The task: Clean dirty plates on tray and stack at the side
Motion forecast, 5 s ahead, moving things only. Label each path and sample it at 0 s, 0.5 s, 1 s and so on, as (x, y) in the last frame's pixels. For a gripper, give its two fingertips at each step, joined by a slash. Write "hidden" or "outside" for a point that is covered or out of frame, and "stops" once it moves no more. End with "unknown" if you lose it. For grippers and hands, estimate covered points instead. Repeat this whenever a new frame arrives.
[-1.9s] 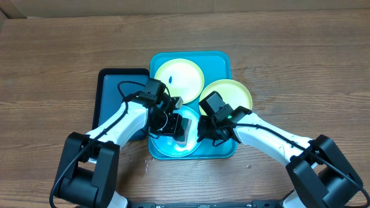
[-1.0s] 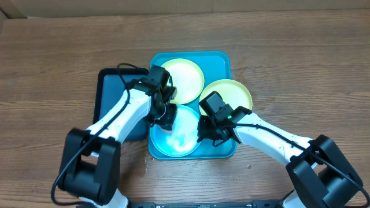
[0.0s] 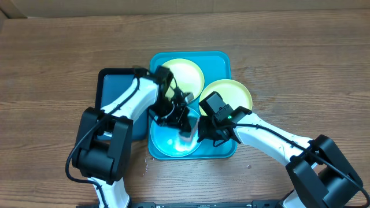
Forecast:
green scouring sponge: (188, 129) (164, 123) (165, 130) (180, 128) (161, 112) (131, 107) (126, 111) stops
robot's left gripper: (189, 129)/(189, 129) (165, 122)/(165, 122) (167, 132)/(167, 132) (186, 134)/(186, 134) (151, 105)/(151, 105) (123, 106)/(124, 106) (122, 108)/(123, 108) (122, 111)/(125, 110) (120, 113)/(140, 110) (107, 86)/(136, 80) (105, 87)/(135, 81)

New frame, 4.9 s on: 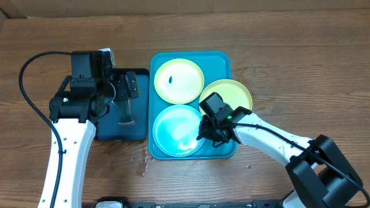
light blue plate: (178, 131) (178, 128) (178, 128) (178, 128) (178, 128) (179, 129) (179, 129) (178, 127) (171, 110) (161, 90) (151, 79)
robot's left gripper: (104, 87)/(135, 81) (105, 87)/(135, 81) (102, 96)/(133, 89) (70, 98)/(99, 81) (69, 101)/(98, 84) stops
robot's right gripper: (206, 133)/(207, 134) (206, 132)/(206, 132) (206, 133)/(206, 133) (206, 133)/(206, 133) (206, 133)/(206, 133) (206, 134)/(208, 134) (205, 136)/(205, 136) (204, 134)/(204, 134) (200, 117)/(200, 117) (188, 97)/(188, 97) (177, 81)/(177, 81)

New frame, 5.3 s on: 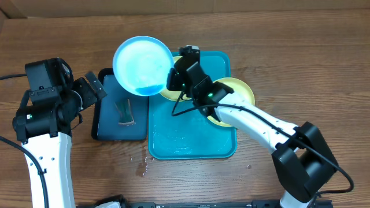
light blue plate: (143, 66) (118, 81) (115, 75) (113, 70) (112, 67) (112, 67) (112, 67) (117, 65) (123, 62) (125, 59) (125, 57)
robot's right gripper: (172, 72)/(172, 72) (148, 76)/(149, 76) (143, 64)/(143, 64) (140, 62)/(140, 62) (144, 60)/(144, 60) (142, 62)/(142, 62) (143, 61)/(143, 61) (147, 61)/(147, 61) (154, 60)/(154, 60) stops

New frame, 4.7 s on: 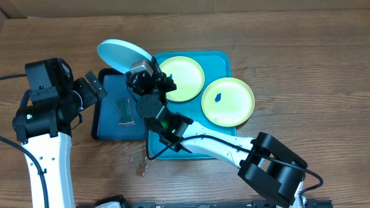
light blue plate: (125, 58) (125, 57) (126, 77) (167, 72) (233, 51) (274, 46) (273, 61) (268, 65) (263, 70) stops
robot's right gripper: (155, 60)/(155, 60) (155, 60)/(155, 60) (159, 68)/(159, 68) (161, 76)/(161, 76) (253, 46)/(253, 46) (304, 64)/(304, 64) (294, 77)/(294, 77) (287, 81)/(287, 81) (282, 82)/(284, 84) (276, 79)/(287, 86) (268, 91)/(281, 98)

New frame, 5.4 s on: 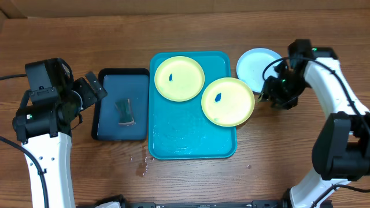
yellow plate: (228, 102) (228, 102) (226, 106) (222, 112) (206, 121) (192, 122) (190, 122) (193, 120) stops
robot's left gripper: (70, 102)/(98, 84) (70, 102)/(98, 84) (70, 102)/(98, 84) (70, 102)/(98, 84) (70, 102)/(98, 84) (70, 102)/(98, 84) (70, 102)/(98, 84) (70, 102)/(98, 84) (69, 94)/(96, 74) (106, 113)/(132, 102) (117, 109)/(129, 104)
robot's right gripper: (257, 102)/(269, 107) (245, 111)/(256, 114) (250, 114)/(250, 115) (248, 123)/(248, 123) (231, 129)/(231, 129) (212, 126)/(219, 129) (216, 124)/(221, 125) (219, 124)/(220, 125) (219, 124)/(219, 125) (218, 121)/(220, 122) (218, 121)/(220, 122)

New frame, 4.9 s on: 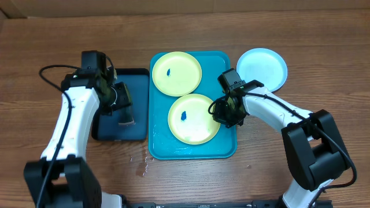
green scouring sponge: (125, 112) (125, 112) (125, 112) (125, 112) (126, 112) (123, 108) (120, 107) (121, 113) (121, 111) (116, 98) (113, 95)
robot's left gripper: (116, 106)/(129, 101) (119, 113)/(126, 110) (121, 111)/(126, 109) (122, 111)/(126, 110) (126, 113)/(126, 113) (119, 105)/(119, 105) (119, 103)/(120, 103) (122, 116)/(123, 116) (122, 116)/(123, 116) (112, 96)/(112, 96) (115, 93)/(115, 93)

